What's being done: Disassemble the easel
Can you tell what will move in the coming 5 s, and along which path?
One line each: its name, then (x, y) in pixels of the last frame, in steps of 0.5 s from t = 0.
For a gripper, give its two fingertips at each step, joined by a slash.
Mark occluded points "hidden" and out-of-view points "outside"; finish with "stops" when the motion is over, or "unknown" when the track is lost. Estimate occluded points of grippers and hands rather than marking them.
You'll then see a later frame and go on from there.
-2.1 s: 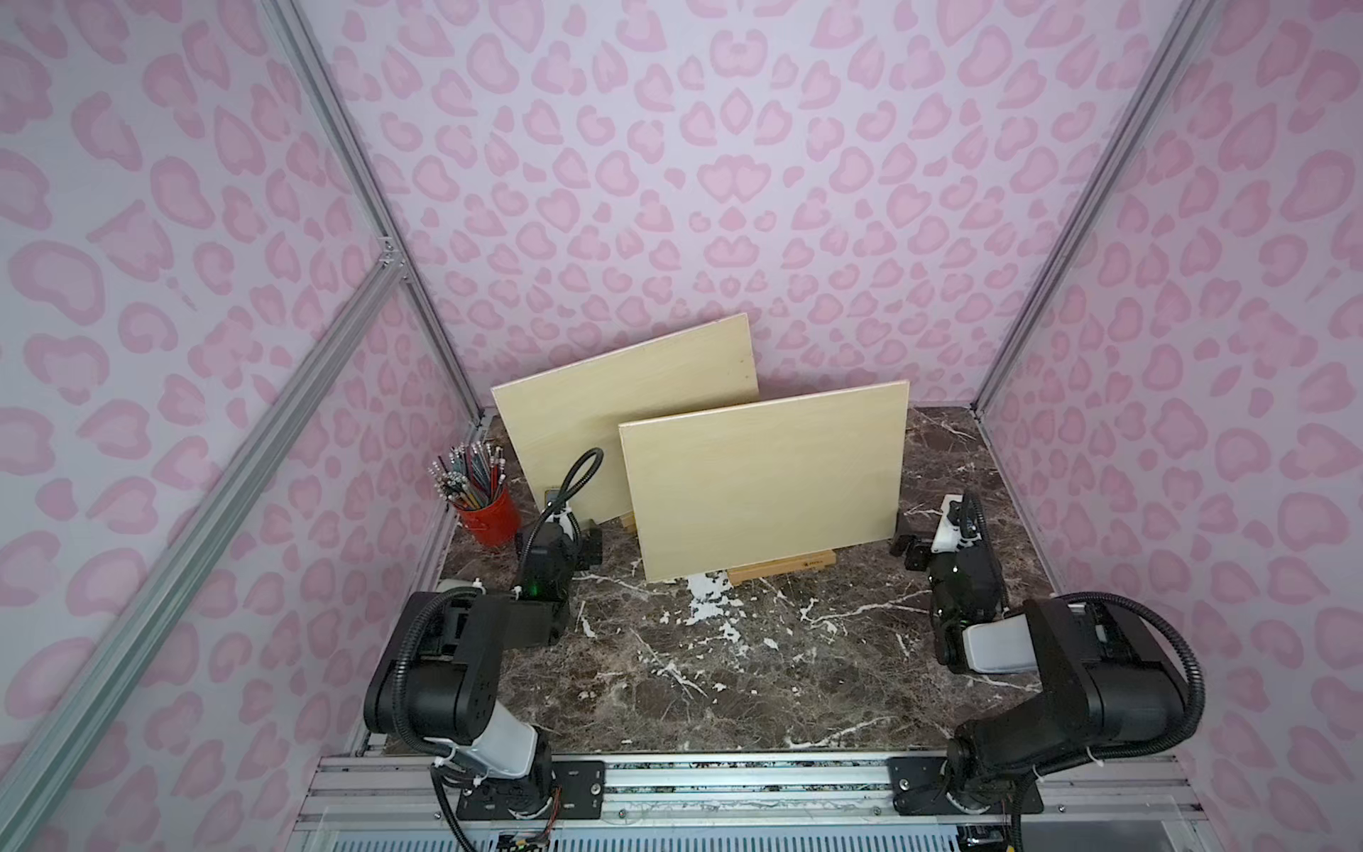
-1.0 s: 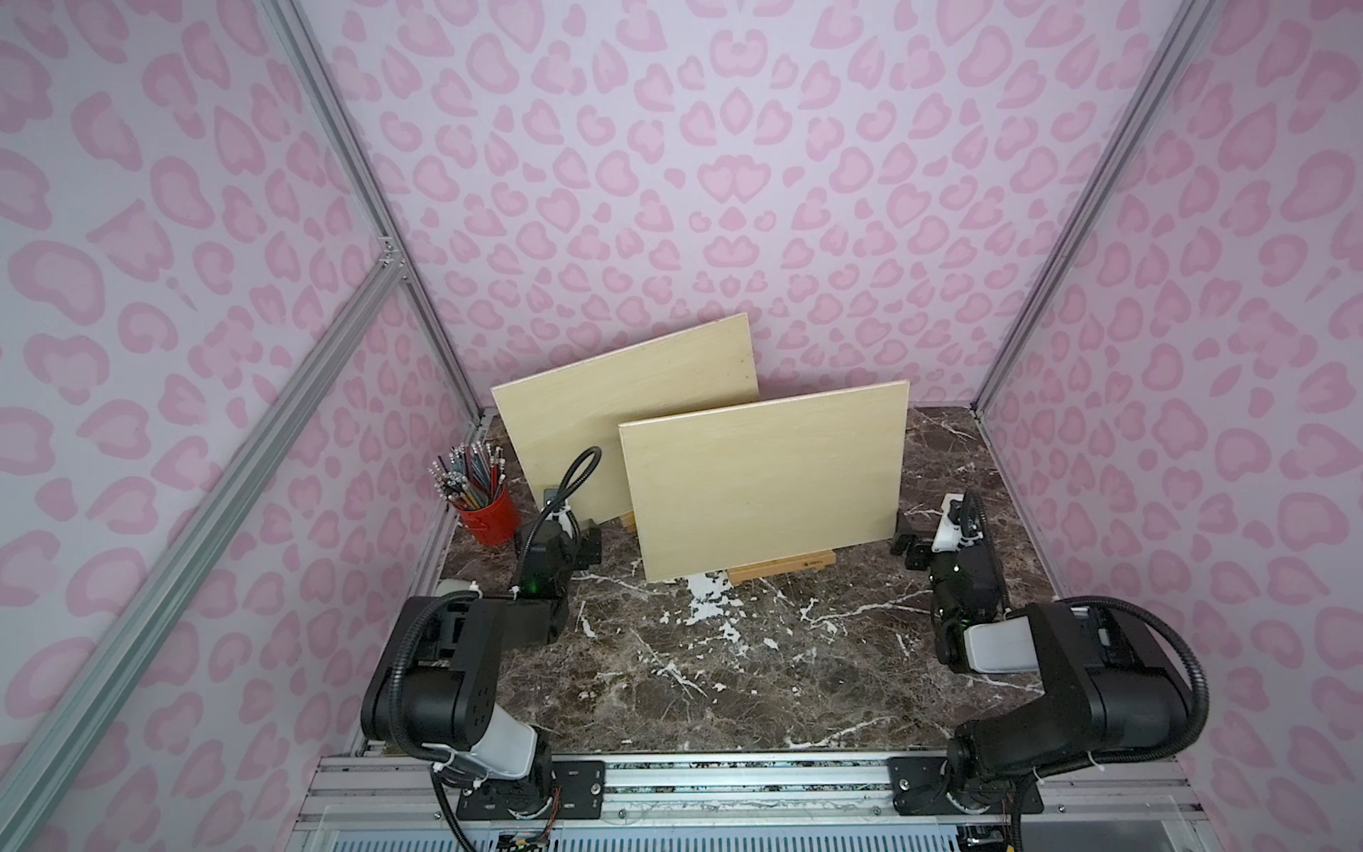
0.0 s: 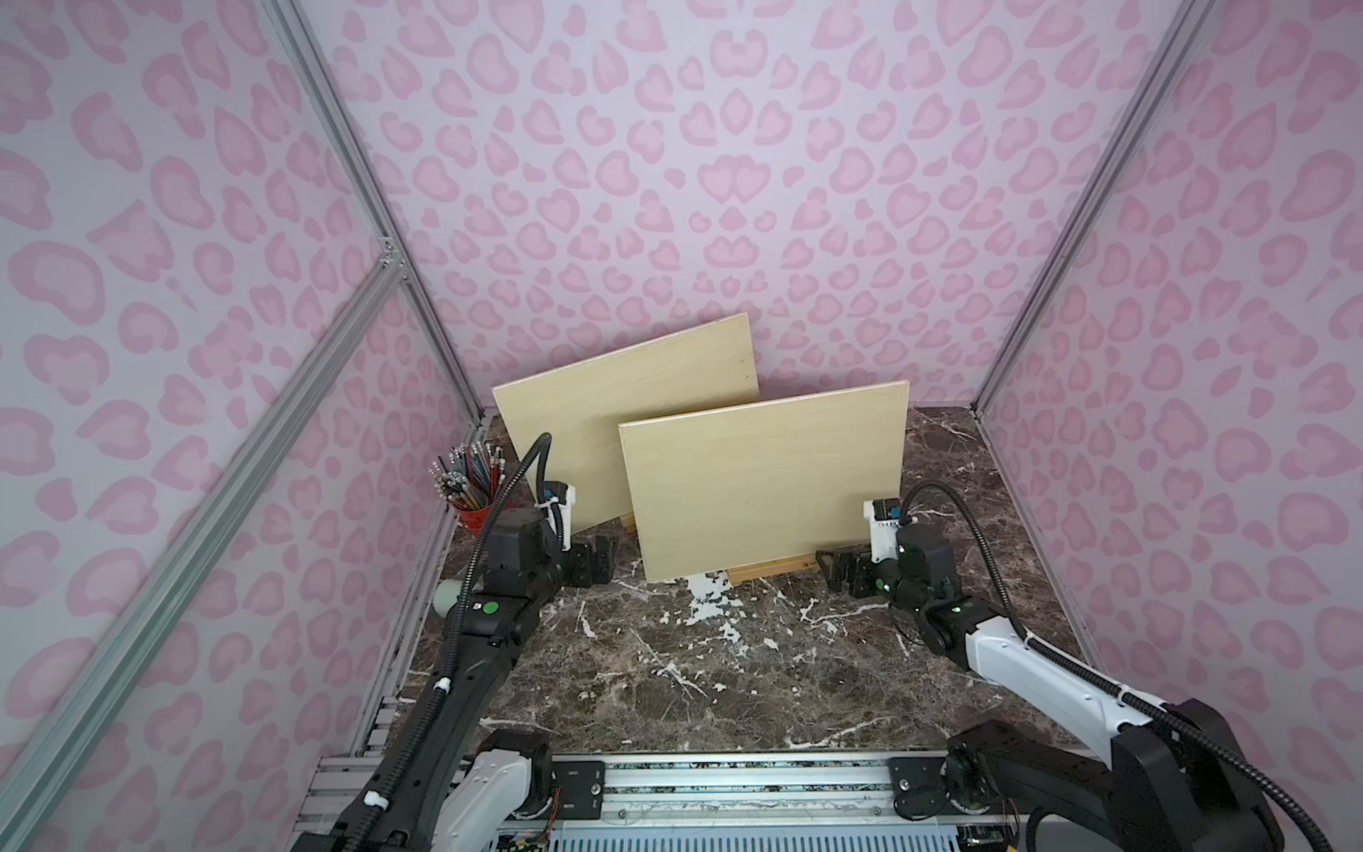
light wooden board: (767, 481) (767, 481) (767, 481) (767, 481) (765, 477) (762, 471) (762, 470) (761, 469) (760, 467) (762, 451) (769, 458)
robot's left gripper: (565, 537)/(616, 540) (611, 491)/(649, 503) (633, 448)/(658, 462) (649, 448)/(660, 457) (658, 451)/(660, 453) stops
robot's right gripper: (817, 554)/(863, 550) (811, 558)/(853, 548) (820, 558)/(858, 548) (824, 550)/(861, 542) (843, 545)/(880, 546) (848, 531)/(885, 540) (837, 505)/(864, 518) (832, 497)/(848, 509) (833, 496)/(843, 508) (837, 472)/(846, 483) (845, 478)/(854, 488)

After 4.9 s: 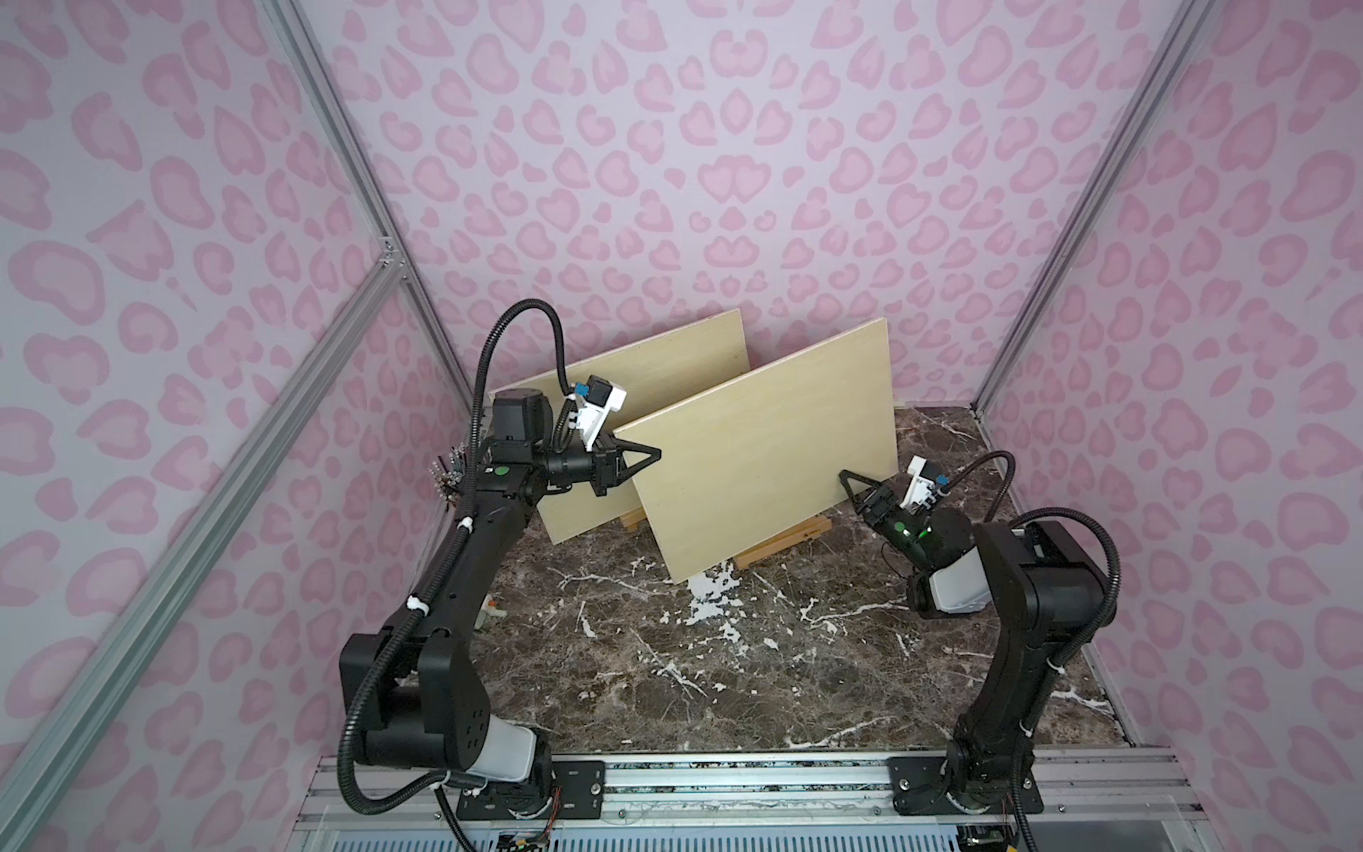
light wooden board: (767, 449) (779, 492) (767, 516) (762, 525) (761, 521) (757, 527) (756, 558) (761, 596) (782, 624) (813, 642) (852, 650)
robot's left gripper: (658, 451)/(660, 454) (667, 498)/(669, 501) (665, 521)/(667, 524) (663, 524)/(665, 527) (661, 519)/(664, 522) (656, 515)/(658, 517) (658, 527)/(660, 528) (664, 530)/(667, 531) (681, 558)/(686, 558) (703, 572)/(710, 571) (733, 584)/(742, 582)
robot's right gripper: (843, 473)/(851, 483) (849, 517)/(858, 530) (835, 541)/(847, 551) (860, 491)/(889, 498) (852, 473)/(877, 469) (828, 483)/(846, 471) (838, 527)/(863, 518) (843, 562)/(871, 559) (860, 581)/(898, 594) (877, 567)/(919, 588) (871, 552)/(911, 571)

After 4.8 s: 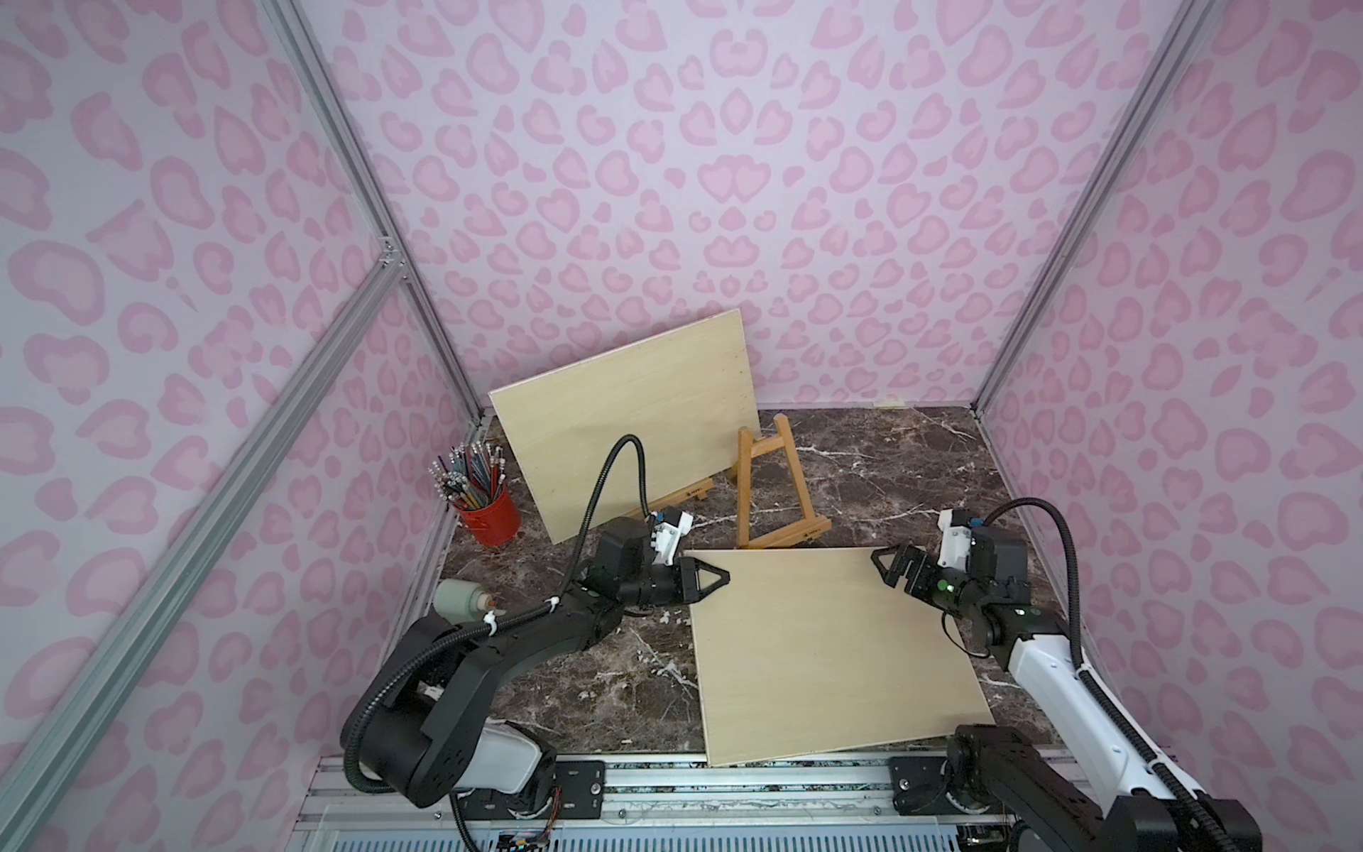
light wooden board: (831, 650) (884, 652) (910, 649) (929, 647) stops
robot's left gripper: (717, 581)/(726, 580) (763, 584)/(773, 582) (796, 581)/(806, 580) (807, 579)/(818, 577) (807, 578)/(819, 577) (795, 576)/(814, 576) (774, 570)/(805, 575) (761, 578)/(800, 588) (726, 580)/(767, 593) (674, 575)/(717, 585) (665, 574)/(708, 583)
robot's right gripper: (874, 555)/(915, 575) (868, 554)/(907, 571) (865, 552)/(904, 569) (867, 555)/(906, 572) (866, 555)/(905, 571) (867, 554)/(905, 569) (867, 554)/(906, 569) (849, 553)/(889, 564) (793, 518)/(830, 510) (787, 512)/(810, 504) (793, 505)/(803, 501)

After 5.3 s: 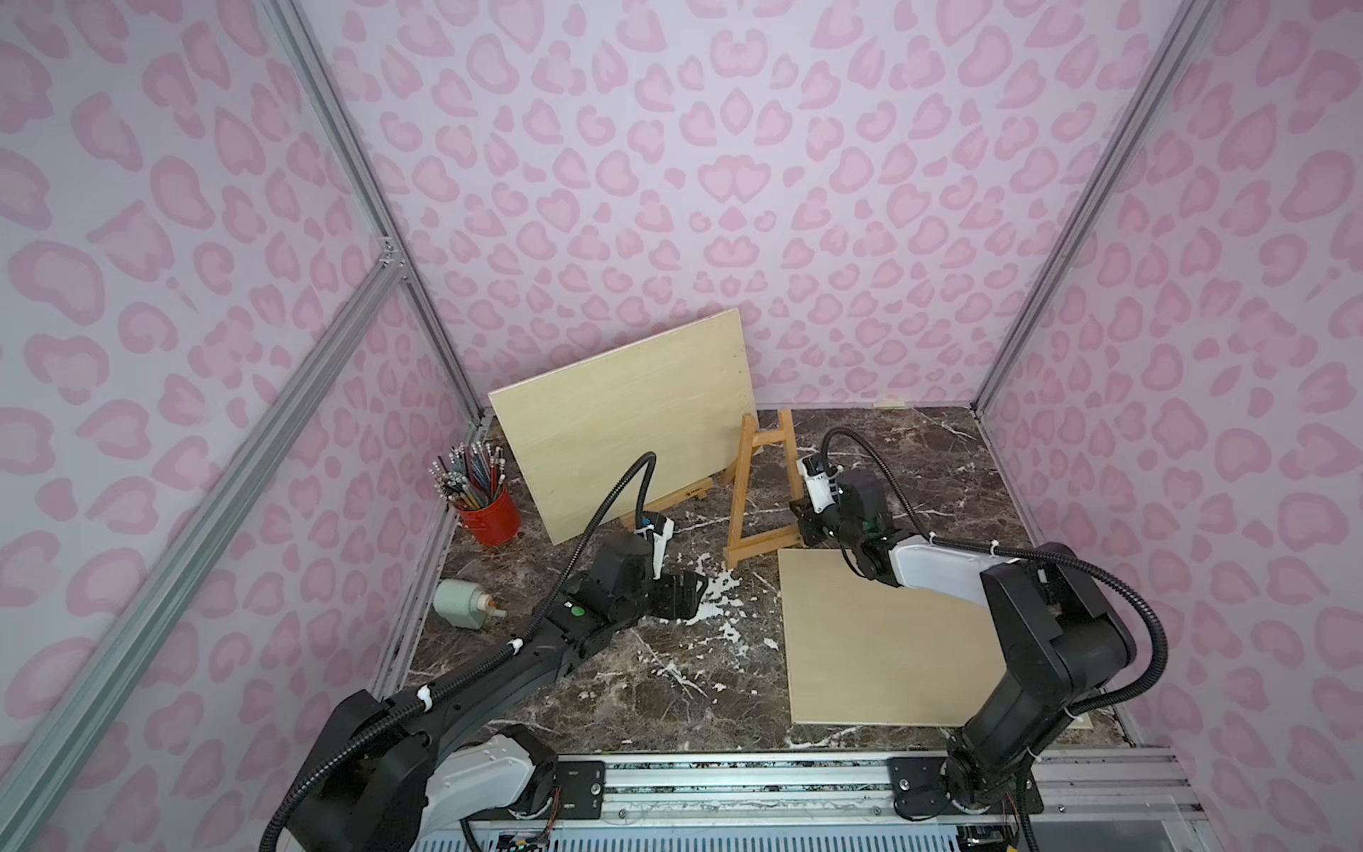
small wooden easel: (765, 488) (765, 486) (759, 503) (753, 524) (746, 542) (740, 545) (716, 572) (684, 609) (658, 640) stops
robot's left gripper: (662, 572)/(705, 581) (656, 530)/(695, 533) (673, 499)/(696, 502) (680, 507)/(695, 509) (699, 517)/(707, 519) (724, 535)/(731, 537) (687, 538)/(695, 539) (605, 535)/(639, 534) (594, 538)/(630, 536) (617, 559)/(652, 556) (655, 602)/(690, 597)
robot's right gripper: (792, 503)/(799, 500) (795, 492)/(802, 488) (789, 535)/(795, 530) (779, 545)/(784, 539) (773, 545)/(779, 540) (759, 549)/(765, 544) (755, 570)/(762, 565) (720, 631)/(728, 628) (684, 650)/(692, 647) (679, 654)/(696, 648) (710, 644)/(739, 636)

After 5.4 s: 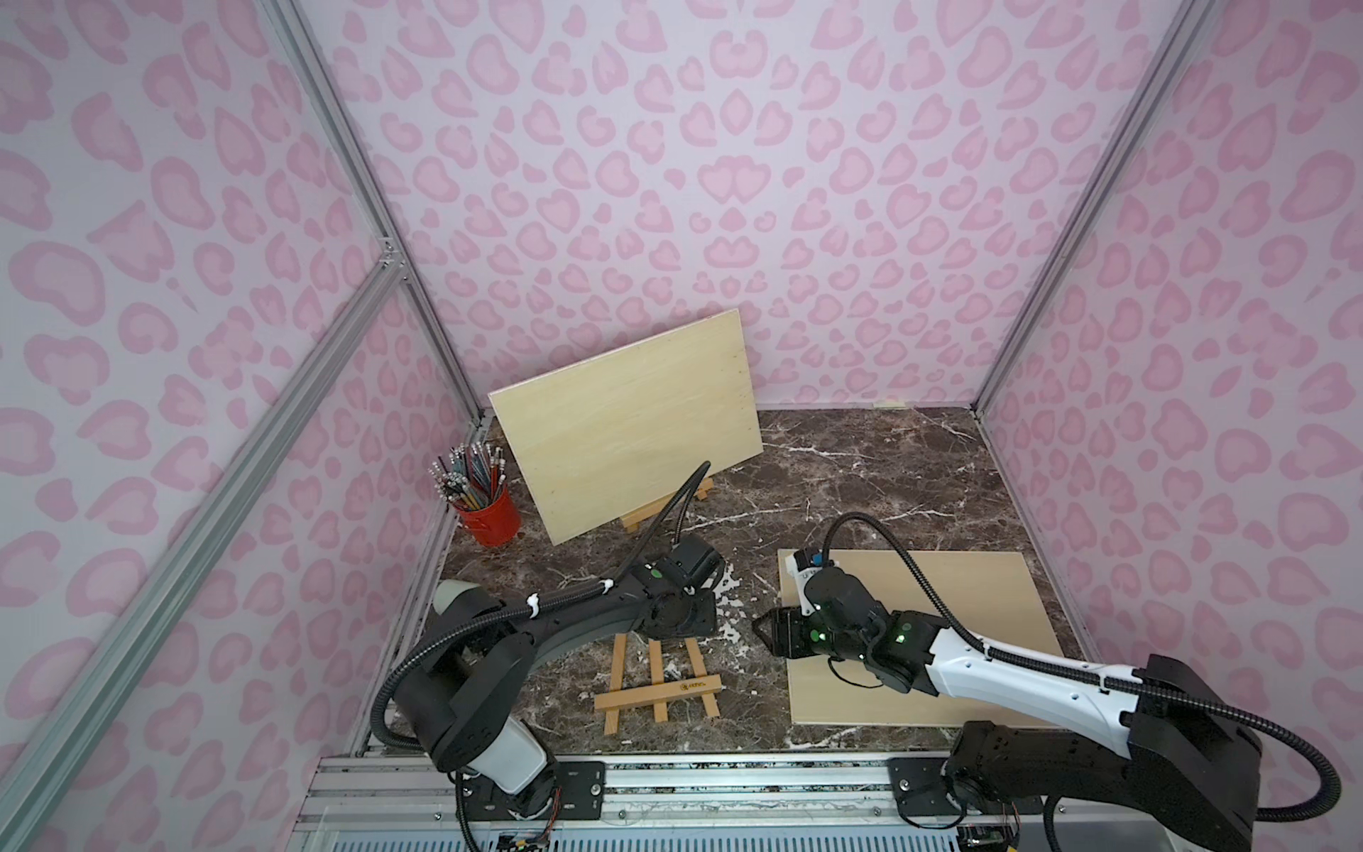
small wooden easel: (656, 652) (640, 648) (591, 648) (571, 648) stops
robot's left gripper: (679, 624)/(711, 621) (678, 632)/(686, 631) (614, 632)/(624, 630) (601, 635)/(614, 633) (589, 613)/(630, 609) (590, 594)/(641, 591) stops
robot's right gripper: (754, 625)/(784, 622) (757, 623)/(787, 619) (753, 620)/(782, 616) (746, 617)/(775, 613) (720, 577)/(750, 574) (706, 511)/(730, 517) (694, 491)/(712, 503) (690, 481)/(701, 492) (703, 483)/(704, 485) (702, 471)/(709, 480) (682, 460)/(689, 469)

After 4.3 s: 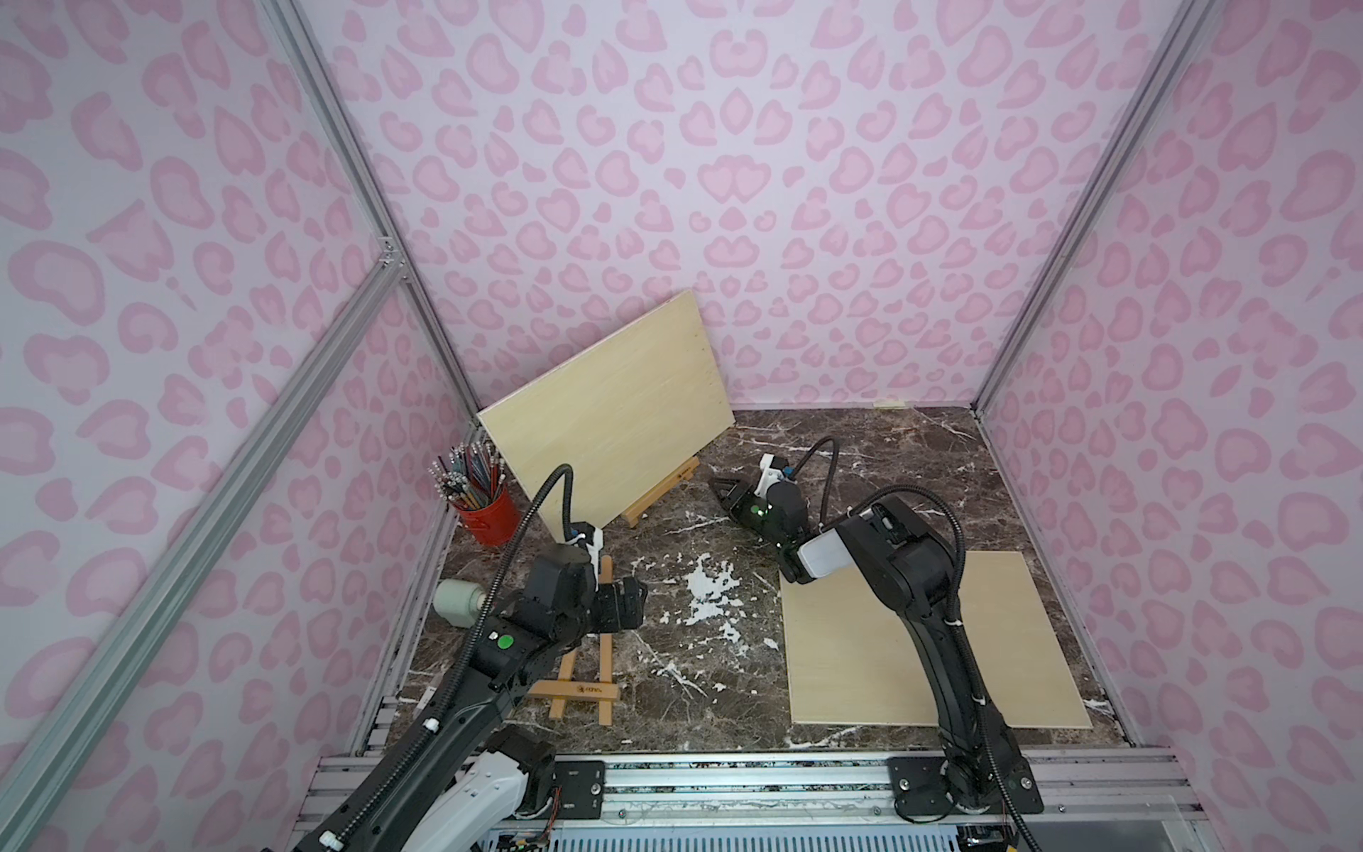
light wooden board: (613, 420) (613, 420) (611, 417) (614, 421) (630, 425) (670, 440) (692, 450) stops
small wooden easel: (628, 441) (628, 441) (626, 439) (626, 440) (641, 447) (679, 463) (701, 472) stops
robot's left gripper: (593, 590)/(644, 588) (593, 590)/(644, 587) (592, 590)/(644, 587) (594, 589)/(645, 587) (594, 583)/(646, 582) (597, 577)/(650, 576) (595, 569)/(649, 569) (568, 546)/(623, 543) (553, 492)/(597, 494) (577, 468)/(605, 477) (589, 459)/(604, 466)
robot's right gripper: (710, 479)/(714, 485) (685, 461)/(694, 471) (678, 458)/(685, 466) (678, 459)/(681, 465) (695, 468)/(698, 474) (740, 485)/(743, 492) (763, 494)/(767, 505) (768, 490)/(781, 506) (766, 511)/(787, 517) stops

